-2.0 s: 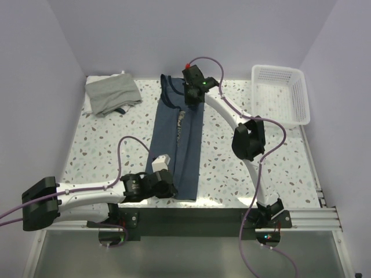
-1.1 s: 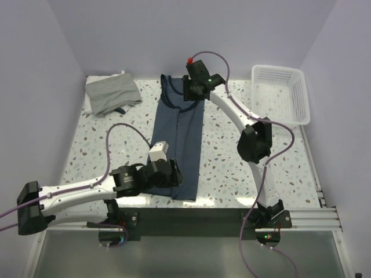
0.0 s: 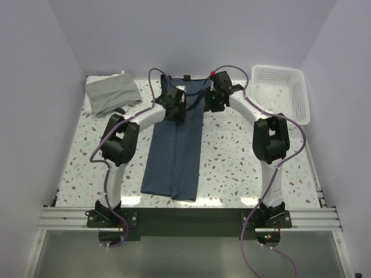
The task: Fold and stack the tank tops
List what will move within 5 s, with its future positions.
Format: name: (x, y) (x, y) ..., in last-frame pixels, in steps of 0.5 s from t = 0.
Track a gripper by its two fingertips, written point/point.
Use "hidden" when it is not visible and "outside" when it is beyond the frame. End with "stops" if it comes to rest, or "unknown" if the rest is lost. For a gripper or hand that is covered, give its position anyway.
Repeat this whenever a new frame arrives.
blue tank top: (178, 141) (178, 141) (178, 140) (177, 139) (177, 139) (177, 139) (181, 137) (187, 134) (191, 131) stops
robot's left gripper: (177, 119)/(184, 120) (176, 116)/(183, 117) (176, 114)/(183, 114) (177, 114)/(183, 114) (177, 114)/(183, 114) (177, 114)/(183, 114) (177, 114)/(184, 114) (182, 110)/(194, 110) (172, 111)/(184, 110) (154, 167)/(167, 166) (159, 179)/(172, 177)
robot's right gripper: (205, 111)/(212, 111) (204, 113)/(211, 113) (201, 113)/(210, 112) (201, 111)/(210, 110) (198, 109)/(207, 108) (196, 112)/(204, 111) (205, 112)/(206, 112) (213, 104)/(214, 104) (216, 106)/(226, 105) (211, 152)/(222, 152) (216, 176)/(226, 177)

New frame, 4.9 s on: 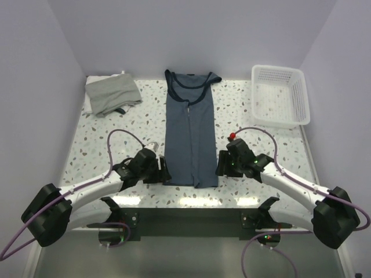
blue tank top: (191, 131) (191, 132) (190, 134) (188, 139) (187, 131) (186, 121) (186, 117) stops
robot's left gripper: (158, 179)/(171, 177) (164, 180)/(174, 179) (167, 183)/(167, 183) (163, 197)/(163, 197) (166, 172)/(166, 172) (171, 139)/(171, 139) (162, 117)/(173, 112) (160, 108)/(169, 105) (164, 117)/(171, 117) (164, 117)/(171, 116) (168, 116)/(169, 115)
robot's right gripper: (216, 172)/(227, 173) (211, 183)/(221, 184) (217, 184)/(217, 184) (215, 191)/(215, 191) (208, 168)/(208, 168) (202, 137)/(202, 137) (195, 114)/(206, 115) (199, 114)/(210, 113) (199, 119)/(209, 116) (197, 114)/(204, 112) (202, 114)/(204, 113)

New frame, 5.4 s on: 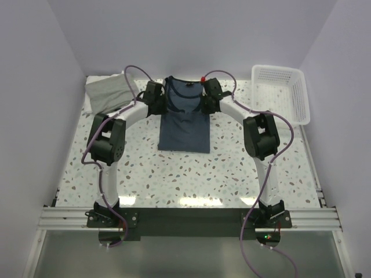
blue tank top: (185, 115) (185, 114) (185, 114) (186, 113) (187, 112) (187, 112) (187, 112) (187, 112) (187, 112) (184, 131) (184, 143)
robot's left gripper: (166, 111)/(166, 111) (163, 109)/(165, 109) (162, 101)/(168, 100) (188, 116)/(191, 116) (185, 113)/(193, 113) (163, 117)/(175, 115) (154, 148)/(166, 143) (156, 146)/(164, 141) (161, 142)/(161, 141) (158, 161)/(158, 161) (147, 175)/(155, 171)
robot's right gripper: (204, 113)/(204, 113) (209, 109)/(209, 109) (208, 110)/(212, 110) (202, 116)/(203, 116) (204, 121)/(207, 120) (210, 128)/(218, 128) (203, 144)/(211, 145) (201, 142)/(208, 144) (206, 143)/(206, 144) (207, 159)/(207, 159) (211, 176)/(217, 175)

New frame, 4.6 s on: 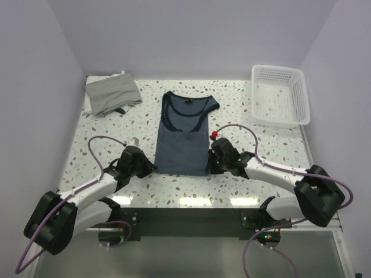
robot's left gripper: (156, 168)/(156, 168) (146, 167)/(156, 163) (171, 132)/(177, 131) (187, 115)/(193, 115) (193, 117)/(198, 117) (193, 117)/(198, 117) (193, 117)/(198, 117) (193, 117)/(198, 117) (193, 117)/(198, 117) (191, 114)/(198, 115) (189, 108)/(196, 109)
robot's right gripper: (207, 169)/(207, 169) (214, 164)/(219, 164) (218, 127)/(223, 129) (218, 117)/(223, 119) (215, 105)/(219, 107) (221, 108)/(226, 110) (221, 112)/(226, 114) (222, 109)/(222, 109) (218, 101)/(218, 101) (212, 102)/(212, 102) (205, 100)/(209, 102)

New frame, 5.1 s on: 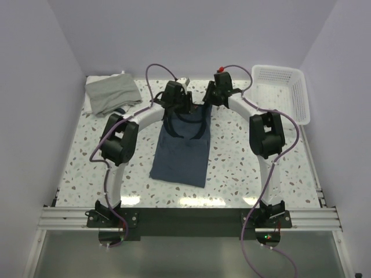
blue tank top: (184, 143) (184, 143) (184, 143) (184, 143) (184, 143) (184, 143) (184, 143) (183, 146) (182, 148) (183, 135) (185, 125)
robot's left gripper: (187, 109)/(194, 110) (167, 98)/(175, 97) (155, 117)/(164, 114) (139, 153)/(151, 148) (142, 177)/(153, 171) (150, 176)/(156, 172) (154, 175)/(156, 174) (152, 177)/(153, 177) (146, 158)/(147, 158) (160, 123)/(161, 122) (181, 95)/(182, 94)
robot's right gripper: (203, 100)/(209, 102) (198, 101)/(204, 102) (198, 105)/(205, 106) (210, 119)/(220, 121) (211, 177)/(220, 178) (203, 189)/(211, 190) (198, 186)/(202, 187) (201, 189)/(201, 189) (193, 186)/(193, 186) (194, 155)/(194, 155) (209, 128)/(209, 128)

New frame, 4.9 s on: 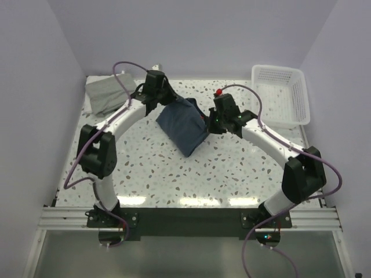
blue tank top: (184, 125) (189, 123) (191, 123) (191, 124) (192, 130) (189, 127) (183, 124) (157, 103) (134, 94) (111, 93) (112, 94)
robot's left gripper: (177, 97)/(178, 97) (182, 97)/(193, 92) (161, 114)/(171, 107) (165, 139)/(175, 131) (168, 136)/(177, 129) (172, 133)/(178, 130) (167, 124)/(168, 124) (141, 95)/(142, 95) (120, 84)/(121, 83) (92, 90)/(95, 88) (90, 92)/(104, 83)
robot's right gripper: (206, 131)/(206, 131) (213, 123)/(221, 125) (201, 112)/(210, 112) (205, 126)/(212, 125) (202, 138)/(208, 138) (200, 139)/(206, 139) (197, 132)/(208, 133) (200, 130)/(213, 130) (200, 132)/(212, 132) (200, 134)/(213, 134) (202, 133)/(217, 133)

